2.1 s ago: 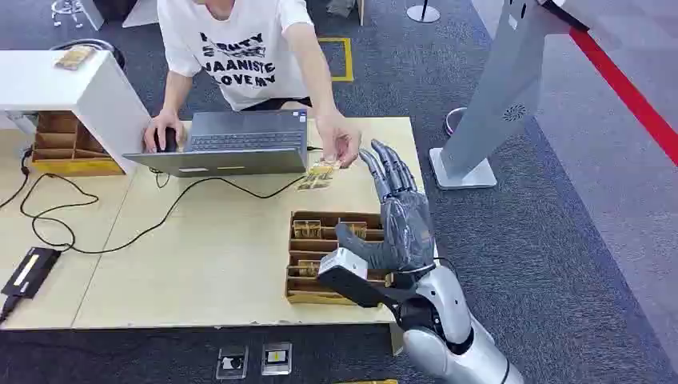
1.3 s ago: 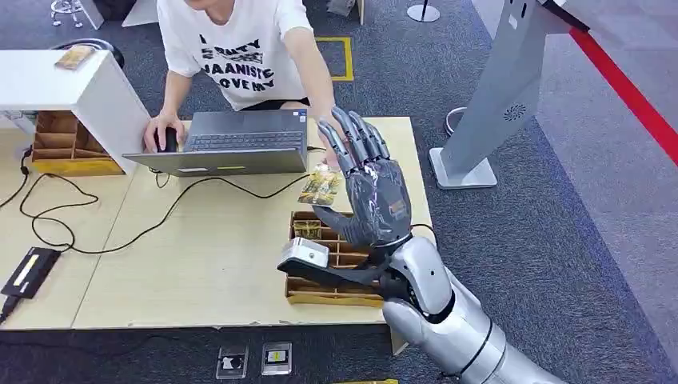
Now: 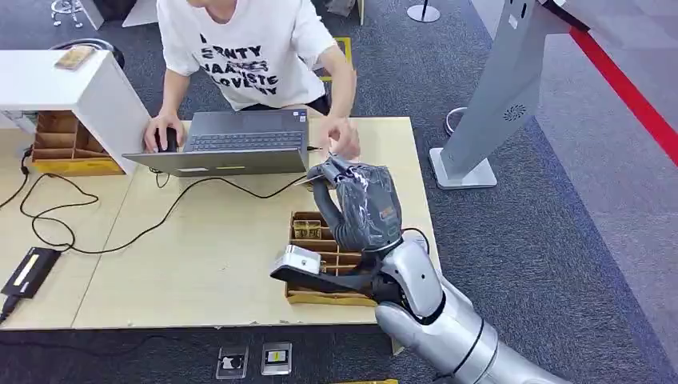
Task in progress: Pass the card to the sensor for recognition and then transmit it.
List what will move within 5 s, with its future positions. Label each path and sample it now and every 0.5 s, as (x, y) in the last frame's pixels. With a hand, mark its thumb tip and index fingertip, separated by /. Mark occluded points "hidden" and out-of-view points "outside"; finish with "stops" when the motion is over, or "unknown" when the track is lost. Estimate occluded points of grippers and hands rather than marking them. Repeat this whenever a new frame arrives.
yellow printed card: (319, 178) (323, 178) (358, 186) (394, 194) (429, 203) (430, 214) (431, 225) (431, 235) (431, 242) (424, 252) (418, 260)
robot hand: (318, 184)/(310, 174) (322, 179)/(317, 170) (358, 187)/(354, 177) (393, 196)/(391, 185) (429, 204)/(428, 192) (430, 214)/(429, 202) (431, 225)/(430, 212) (433, 235)/(431, 222) (435, 242)/(431, 228) (432, 249)/(431, 232) (426, 256)/(423, 238)
human hand on the right: (325, 148)/(334, 152) (314, 115)/(321, 118) (304, 112)/(312, 116) (295, 110)/(304, 115) (286, 108)/(296, 114) stops

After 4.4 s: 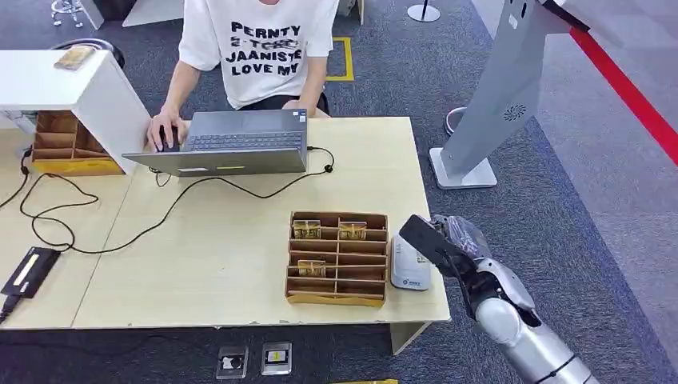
yellow printed card: (426, 250) (419, 258) (412, 266) (410, 269) (409, 270) (412, 260) (410, 232) (405, 213) (382, 200) (339, 178) (307, 139)
robot hand: (433, 248)/(432, 231) (427, 255)/(424, 237) (422, 261)/(416, 243) (419, 265)/(416, 247) (417, 266)/(415, 248) (417, 255)/(414, 239) (410, 232)/(408, 219) (407, 213)/(404, 200) (386, 200)/(379, 190) (341, 180)/(333, 170) (311, 142)/(308, 129)
human hand on the right: (284, 108)/(295, 114) (284, 108)/(295, 114) (284, 108)/(295, 114) (284, 108)/(295, 114) (284, 108)/(295, 114) (284, 108)/(294, 114) (285, 106)/(292, 111) (290, 100)/(297, 104) (321, 52)/(333, 53) (317, 81)/(323, 117) (312, 118)/(332, 127)

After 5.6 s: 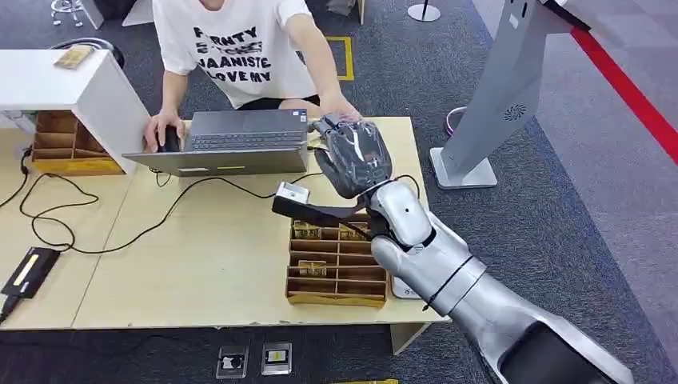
yellow printed card: (321, 139) hidden hidden hidden (367, 162) stops
robot hand: (319, 153)/(317, 124) (329, 176)/(319, 109) (332, 186)/(336, 113) (345, 209)/(355, 147) (370, 238)/(374, 195) (373, 258)/(375, 214) (371, 275)/(372, 225) (368, 286)/(367, 236) (363, 287)/(359, 247) (358, 290)/(352, 255) (351, 295)/(345, 261)
human hand on the right: (324, 129)/(341, 138) (366, 142)/(380, 152) (362, 147)/(375, 156) (360, 152)/(373, 158) (359, 156)/(374, 160) (358, 158)/(373, 161) (356, 159)/(371, 162) (355, 159)/(369, 161) (357, 156)/(366, 157) stops

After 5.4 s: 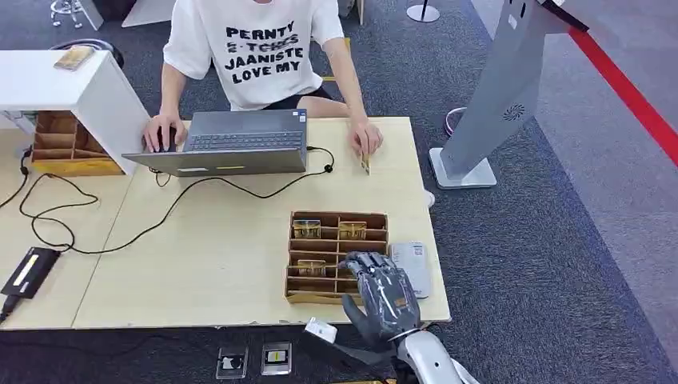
robot hand: (346, 299)/(340, 265) (349, 302)/(343, 269) (351, 303)/(345, 272) (352, 300)/(348, 273) (354, 297)/(352, 269) (355, 289)/(353, 271) (356, 282)/(355, 273) (355, 280)/(354, 270) (364, 265)/(363, 256) (380, 243)/(379, 234) (395, 221)/(394, 213)

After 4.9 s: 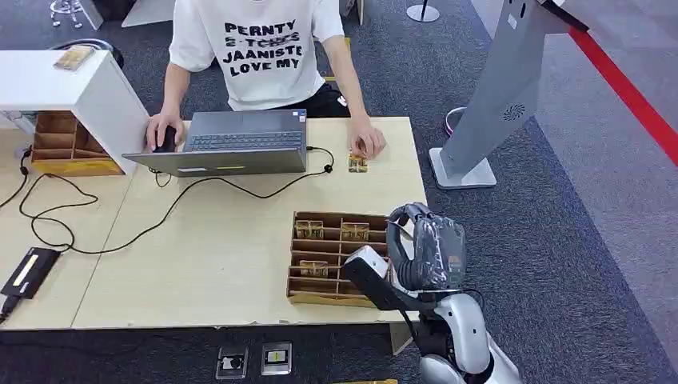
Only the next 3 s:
robot hand: (393, 225)/(392, 216) (403, 208)/(403, 199) (389, 180)/(389, 172) (339, 138)/(338, 128) (321, 144)/(320, 133) (308, 161)/(306, 126) (305, 182)/(300, 111)
human hand on the right: (355, 152)/(369, 156) (359, 149)/(371, 155) (352, 146)/(366, 151) (327, 143)/(347, 145) (321, 147)/(334, 154) (336, 146)/(345, 156) (364, 143)/(372, 151)

